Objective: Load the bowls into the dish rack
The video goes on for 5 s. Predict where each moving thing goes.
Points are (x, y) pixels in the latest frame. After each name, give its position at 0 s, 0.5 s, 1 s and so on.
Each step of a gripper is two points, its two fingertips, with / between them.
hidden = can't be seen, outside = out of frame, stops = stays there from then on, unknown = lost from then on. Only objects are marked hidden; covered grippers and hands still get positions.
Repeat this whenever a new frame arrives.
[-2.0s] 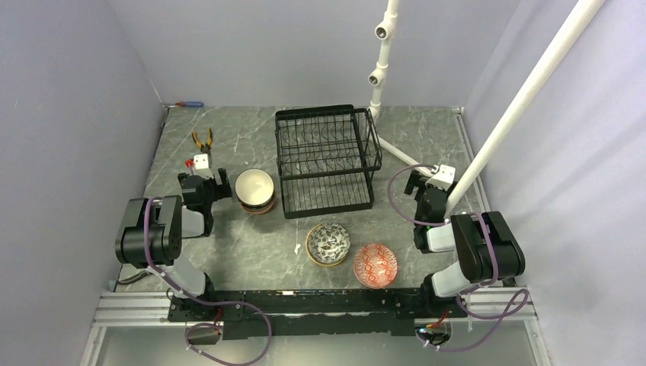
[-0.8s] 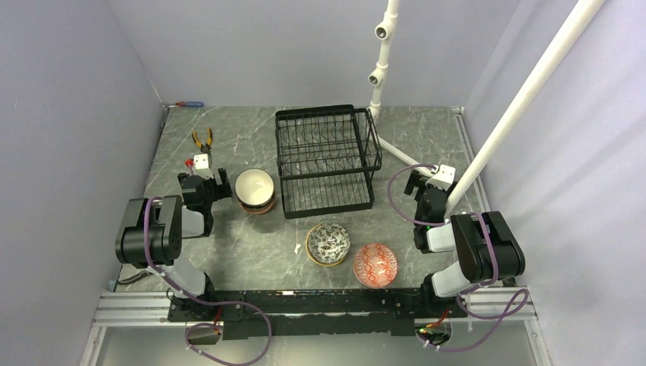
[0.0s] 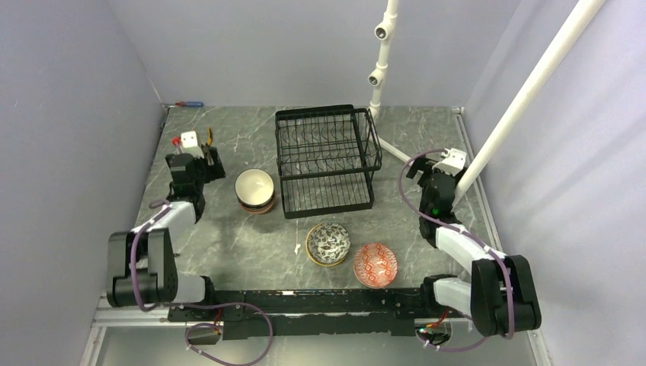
robot's left gripper: (191, 167)/(218, 162) (174, 166)/(199, 149) (179, 190)/(203, 170) (203, 194)/(226, 177) (228, 195)/(251, 183) (229, 197)/(254, 186) (235, 196)/(245, 191) (237, 196)/(239, 195) (232, 199)/(234, 198) (232, 200)/(245, 194) (222, 185)/(247, 174)
robot's right gripper: (419, 159)/(448, 168) (408, 142)/(438, 148) (408, 140)/(437, 149) (399, 148)/(427, 156) (383, 144)/(409, 147) (359, 161)/(384, 160) stops

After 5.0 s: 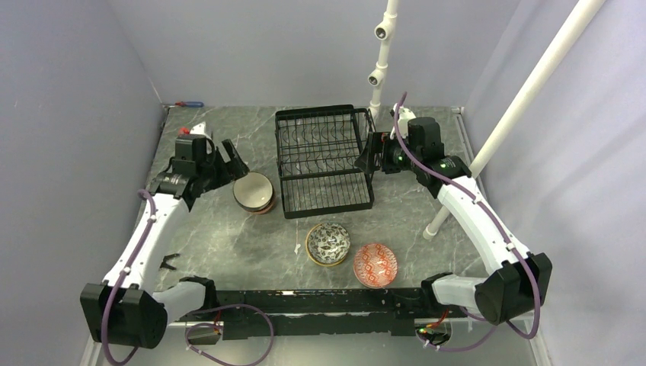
robot's left gripper: (223, 180)/(248, 170) (254, 150)/(278, 144) (275, 154)/(291, 149) (280, 154)/(289, 150) (283, 158)/(293, 154) (292, 159)/(303, 155) (304, 171)/(331, 170) (276, 168)/(305, 167) (249, 162)/(274, 152) (252, 156)/(271, 142) (259, 146)/(274, 135)
robot's right gripper: (356, 163)/(381, 161) (355, 163)/(380, 161) (360, 163)/(378, 160) (359, 161)/(378, 159) (361, 156)/(379, 153) (365, 146)/(383, 143) (367, 130)/(397, 129) (376, 153)/(405, 154) (359, 168)/(384, 169) (352, 167)/(375, 168) (349, 166)/(370, 167)

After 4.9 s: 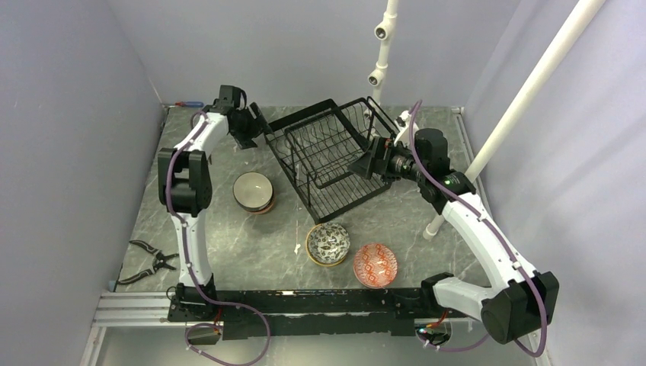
black wire dish rack: (332, 158) (329, 158) (320, 158) (310, 155) (301, 148) (297, 145) (297, 146) (297, 146) (295, 142) stops
robot's left gripper: (258, 146)/(273, 134) (263, 148)/(270, 143) (254, 156)/(256, 155) (246, 166)/(247, 164) (242, 177)/(243, 175) (241, 182)/(243, 180) (232, 184)/(243, 172) (219, 182)/(239, 165) (215, 195)/(237, 179) (224, 212)/(245, 196) (225, 215)/(242, 201)
robot's right gripper: (349, 166)/(370, 168) (347, 166)/(368, 168) (345, 164)/(366, 167) (339, 151)/(357, 154) (335, 135)/(352, 137) (331, 125)/(350, 128) (340, 116)/(365, 118) (344, 127)/(366, 128) (339, 122)/(353, 123) (343, 117)/(364, 119) (367, 131)/(394, 128)

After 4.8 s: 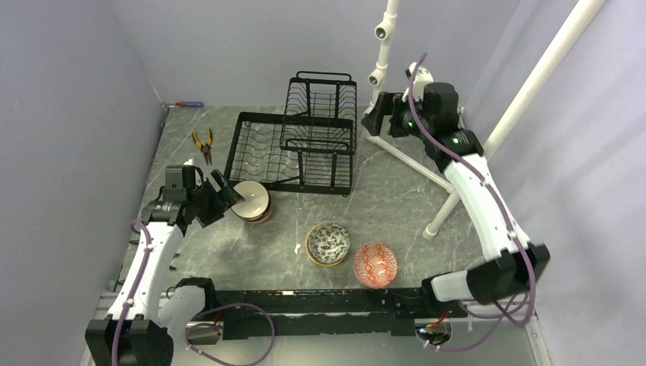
teal bowl with cream interior: (249, 200) (249, 200) (245, 200) (238, 183) (257, 166) (296, 157) (311, 153) (313, 152) (318, 161) (322, 169) (325, 171)
robot's left gripper: (223, 214)/(243, 199) (231, 213)/(241, 205) (233, 212)/(234, 212) (223, 194)/(223, 194) (240, 163)/(241, 162) (284, 152)/(285, 152) (293, 153)/(294, 153) (295, 152)/(296, 152) (290, 155)/(311, 155) (291, 159)/(318, 156) (307, 179)/(326, 171)
robot's right gripper: (362, 121)/(389, 120) (368, 150)/(394, 147) (362, 156)/(386, 151) (358, 157)/(378, 150) (345, 161)/(359, 156) (329, 167)/(341, 162) (316, 161)/(327, 162) (314, 160)/(321, 161) (315, 161)/(323, 162) (321, 163)/(324, 163) (323, 168)/(326, 168)

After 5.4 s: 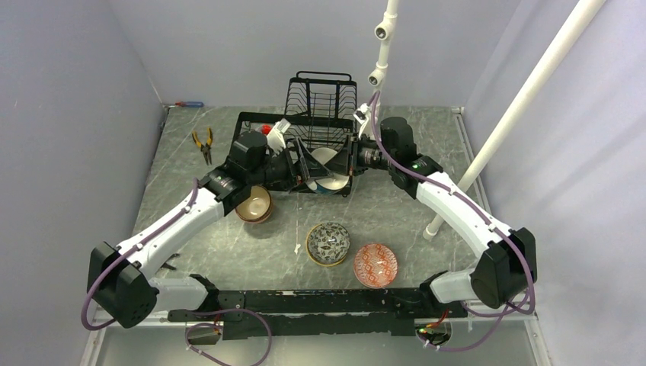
teal bowl with cream interior: (327, 171) (324, 176) (320, 174) (312, 147) (300, 118) (289, 116) (289, 115) (293, 115) hidden hidden hidden
robot's left gripper: (319, 183)/(332, 175) (319, 185)/(330, 177) (309, 194)/(322, 187) (302, 146)/(319, 144) (282, 125)/(304, 124) (264, 123)/(288, 123) (274, 121)/(297, 123) (279, 117)/(301, 122) (283, 111)/(304, 119) (288, 117)/(307, 127) (286, 117)/(304, 127)
robot's right gripper: (325, 166)/(328, 165) (324, 165)/(329, 164) (332, 148)/(346, 145) (354, 145)/(374, 140) (348, 147)/(370, 147) (336, 145)/(349, 146) (326, 150)/(338, 150) (347, 147)/(360, 149) (348, 150)/(360, 152) stops

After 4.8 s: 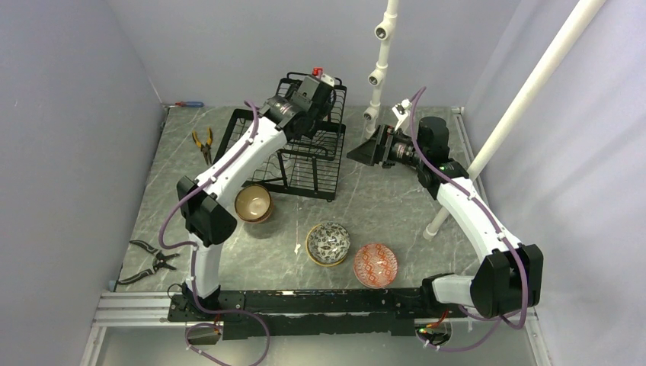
teal bowl with cream interior: hidden hidden hidden hidden (321, 126) (321, 126) (317, 128) (312, 130) (309, 130) stops
robot's left gripper: (286, 116)/(305, 126) (285, 119)/(303, 130) (287, 120)/(304, 132) (285, 121)/(308, 136) (286, 123)/(313, 139) (293, 128)/(320, 143) (296, 133)/(319, 146) (292, 134)/(312, 146) (270, 142)/(299, 155) (258, 176)/(289, 181) (255, 208)/(284, 208)
robot's right gripper: (348, 154)/(360, 155) (348, 156)/(360, 158) (348, 157)/(361, 158) (349, 157)/(361, 158) (349, 157)/(362, 158) (349, 157)/(362, 159) (349, 157)/(362, 159) (350, 157)/(363, 159) (347, 126)/(361, 126) (315, 128)/(330, 127) (315, 133)/(330, 130)

